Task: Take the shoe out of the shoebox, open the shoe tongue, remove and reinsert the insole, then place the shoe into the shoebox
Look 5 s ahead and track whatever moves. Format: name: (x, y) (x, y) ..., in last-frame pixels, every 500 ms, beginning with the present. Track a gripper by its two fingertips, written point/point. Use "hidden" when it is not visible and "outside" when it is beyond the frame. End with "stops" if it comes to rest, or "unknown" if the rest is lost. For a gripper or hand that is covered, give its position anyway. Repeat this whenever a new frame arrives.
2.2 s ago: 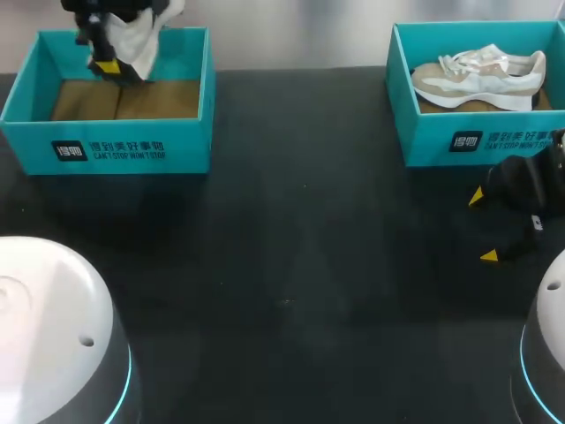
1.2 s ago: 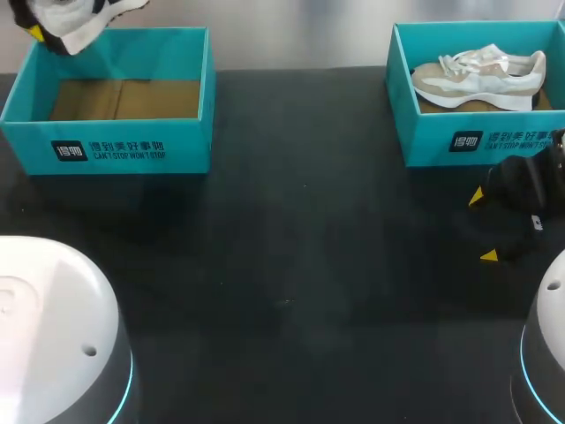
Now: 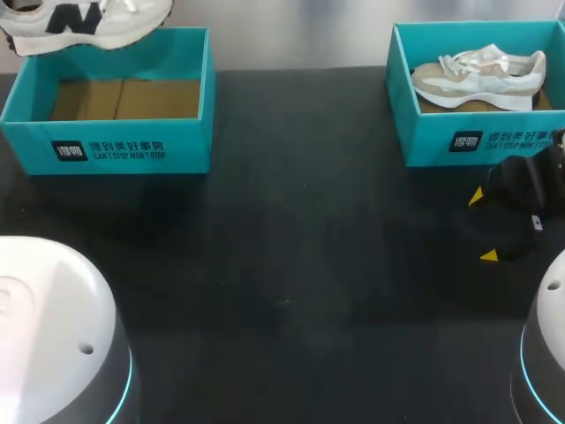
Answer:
white sneaker with black N logo: (85, 14) (78, 22) (87, 53) (89, 57) (95, 68) (100, 79) (105, 91) (107, 101) (110, 111) (113, 119) (113, 121)
robot's left gripper: (1, 16)/outside outside (10, 44)/outside (14, 48)/(4, 48) (19, 58)/(9, 57) (33, 72)/(24, 71) (37, 88)/(27, 87) (43, 102)/(34, 101) (46, 114)/(37, 113) (48, 124)/(39, 123) (49, 127)/(40, 126)

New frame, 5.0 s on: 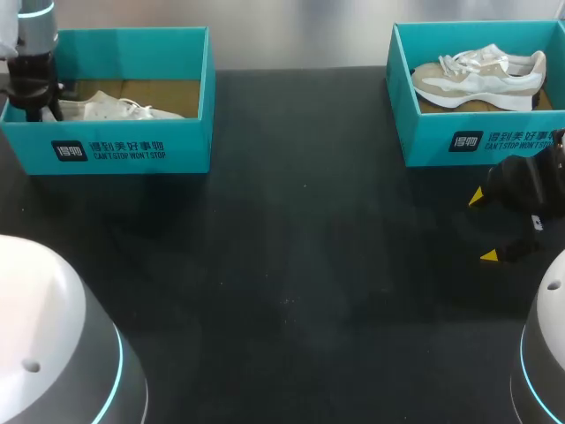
robot's left gripper: (49, 127)/(40, 126) (52, 130)/(43, 129) (57, 131)/(36, 129) (71, 117)/(28, 114) (63, 86)/(18, 84) (45, 57)/outside (32, 38)/outside stops
robot's right gripper: (484, 251)/(474, 204) (484, 251)/(474, 204) (484, 251)/(474, 204) (484, 251)/(474, 204) (484, 251)/(474, 204) (484, 251)/(474, 204) (484, 251)/(474, 204) (494, 236)/(491, 190) (493, 157)/(511, 120) (489, 142)/(509, 107) (509, 94)/(541, 70)

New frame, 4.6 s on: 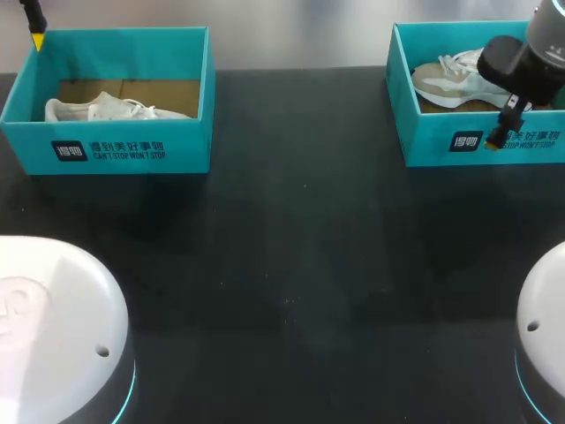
robot's right gripper: (489, 141)/(509, 107) (509, 87)/(543, 67) (503, 75)/(541, 61) (518, 45)/(560, 40) (518, 37)/(558, 33) (522, 44)/(563, 37) (521, 55)/(558, 48) (526, 62)/(553, 57) (522, 69)/(556, 65) (523, 76)/(549, 74) (529, 82)/(542, 82)

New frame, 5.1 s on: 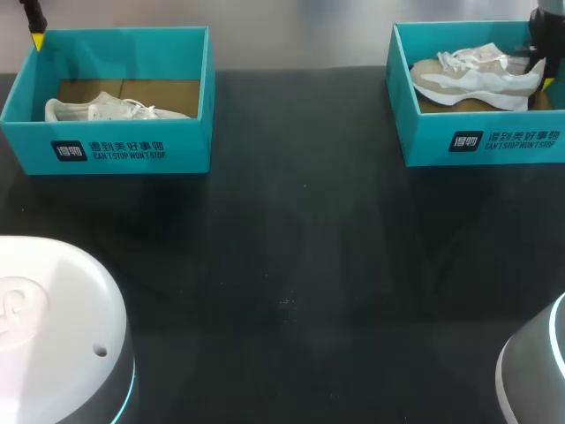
beige and white sneaker: (478, 78) (478, 73) (483, 56) (488, 42) (485, 27) (471, 21) (456, 31) (443, 51) (429, 71) (397, 110) (358, 158)
robot's right gripper: (532, 83)/(539, 82) (533, 75)/(540, 74) (542, 55)/(550, 54) (551, 37)/(559, 36) (553, 22)/(561, 21) (551, 8)/(560, 7) (537, 16)/(548, 15) (541, 25)/(551, 23) (514, 68)/(525, 67) (464, 128)/(474, 127) (454, 143)/(465, 143)

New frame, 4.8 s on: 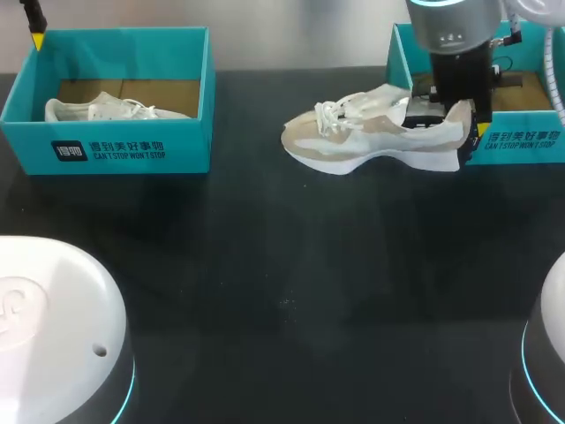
beige and white sneaker: (377, 133) (328, 194) (289, 248) (275, 276) (268, 287) (268, 290) (273, 289) stops
robot's right gripper: (465, 128)/(475, 127) (418, 189)/(428, 189) (372, 244)/(382, 244) (360, 267)/(370, 266) (352, 279)/(361, 278) (348, 286)/(357, 286) (354, 285)/(363, 285) (340, 285)/(372, 283) (323, 268)/(375, 266) (340, 243)/(393, 229) (379, 232)/(428, 215)

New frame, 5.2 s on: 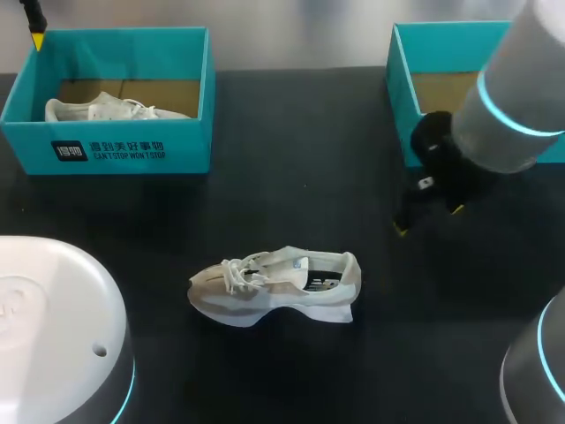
robot's right gripper: (397, 225)/(442, 206) (437, 225)/(459, 200) (468, 233)/(459, 207) (487, 248)/(478, 213) (489, 256)/(484, 218) (484, 278)/(478, 239) (453, 293)/(445, 251) (443, 294)/(435, 252) (430, 303)/(423, 260) (399, 308)/(393, 263) (382, 303)/(376, 259)

